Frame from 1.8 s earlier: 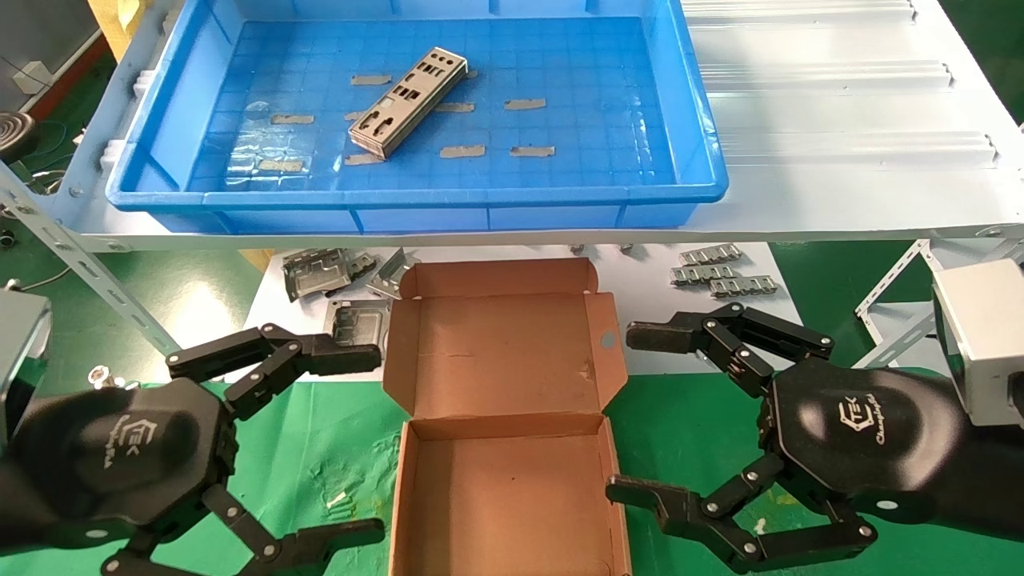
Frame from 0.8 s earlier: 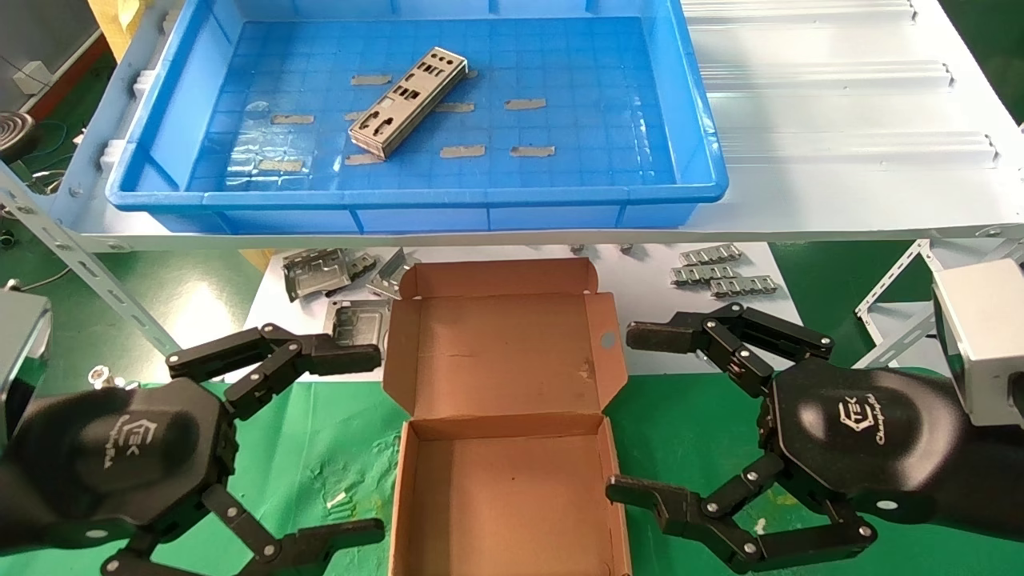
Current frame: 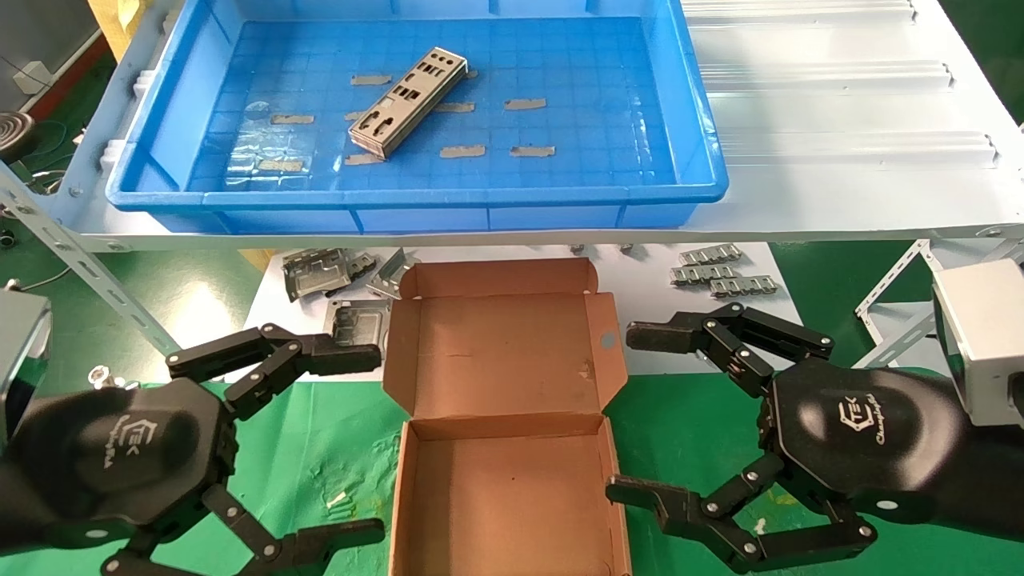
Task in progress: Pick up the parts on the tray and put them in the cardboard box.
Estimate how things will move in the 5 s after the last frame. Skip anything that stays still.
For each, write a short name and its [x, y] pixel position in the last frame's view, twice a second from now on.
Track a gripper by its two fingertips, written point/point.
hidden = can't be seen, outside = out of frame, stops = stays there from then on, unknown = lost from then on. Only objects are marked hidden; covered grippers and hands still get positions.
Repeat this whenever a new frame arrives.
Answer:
robot's left gripper: [370, 514]/[370, 375] [370, 514]/[370, 375] [370, 514]/[370, 375] [372, 497]/[369, 360] [430, 241]/[398, 158] [476, 120]/[433, 67] [459, 109]/[413, 66] [453, 105]/[406, 65] [451, 92]/[404, 58] [447, 85]/[413, 62] [441, 77]/[421, 63]
robot's right gripper: [615, 490]/[624, 336] [610, 482]/[619, 340] [596, 453]/[604, 358] [589, 417]/[592, 386] [589, 405]/[590, 397] [589, 405]/[590, 397] [589, 405]/[590, 397] [589, 410]/[590, 393] [592, 437]/[598, 370] [605, 474]/[614, 345] [614, 489]/[623, 336]

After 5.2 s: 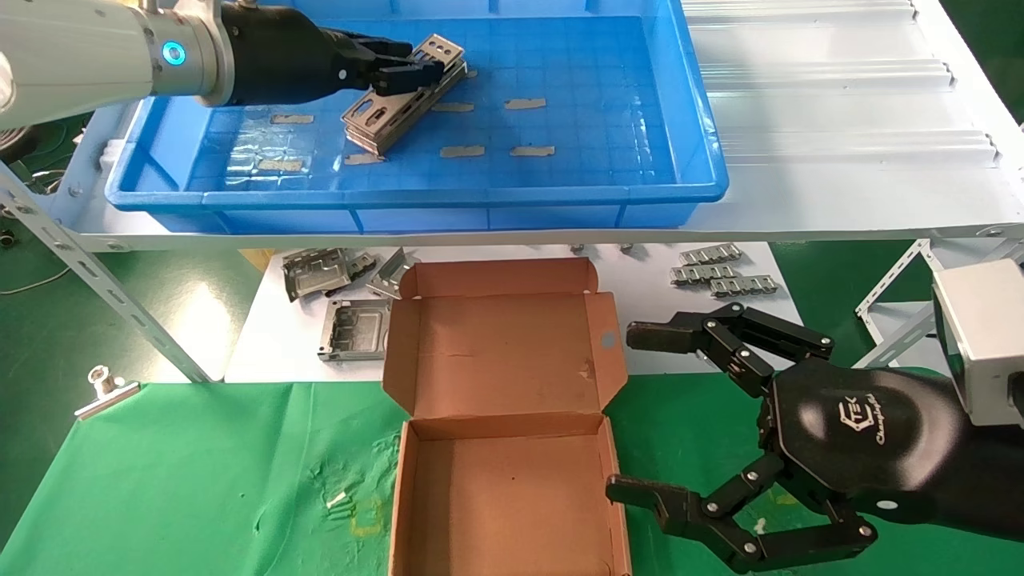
silver metal I/O shield plate: [403, 86] [405, 74] [422, 50] [437, 168] [466, 416] [518, 458] [507, 459] [514, 466] stops
robot's left gripper: [441, 69]/[422, 56] [441, 52]/[422, 39] [463, 33]/[445, 17] [473, 141]/[464, 114] [490, 380]/[490, 346] [533, 465]/[533, 436] [533, 471]/[533, 444] [536, 474]/[535, 430] [532, 498]/[528, 419] [517, 491]/[510, 400] [483, 469]/[473, 375]

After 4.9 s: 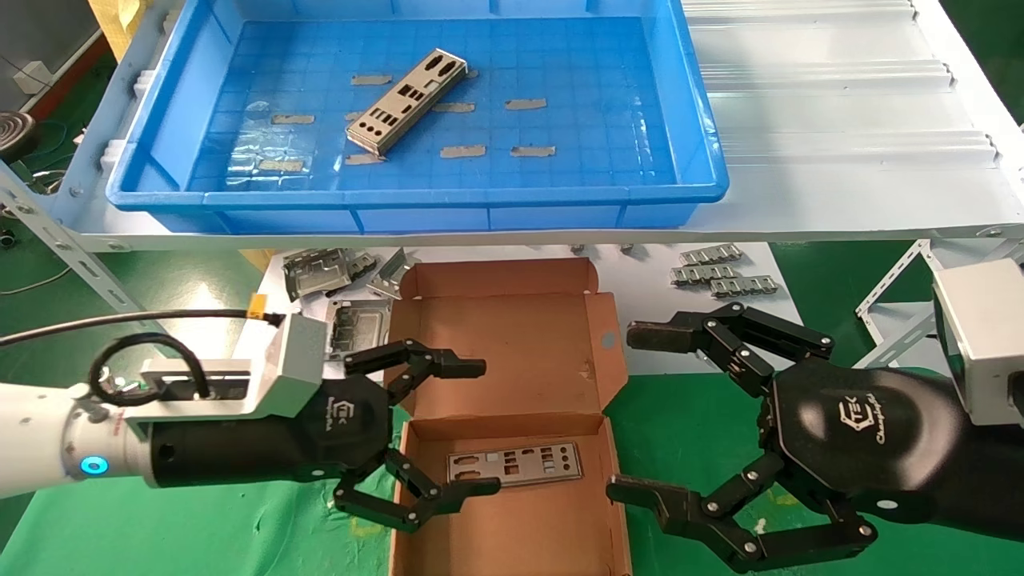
robot's left gripper: [490, 472]/[481, 379] [450, 463]/[439, 362] [404, 478]/[398, 360] [369, 518]/[369, 377] stops

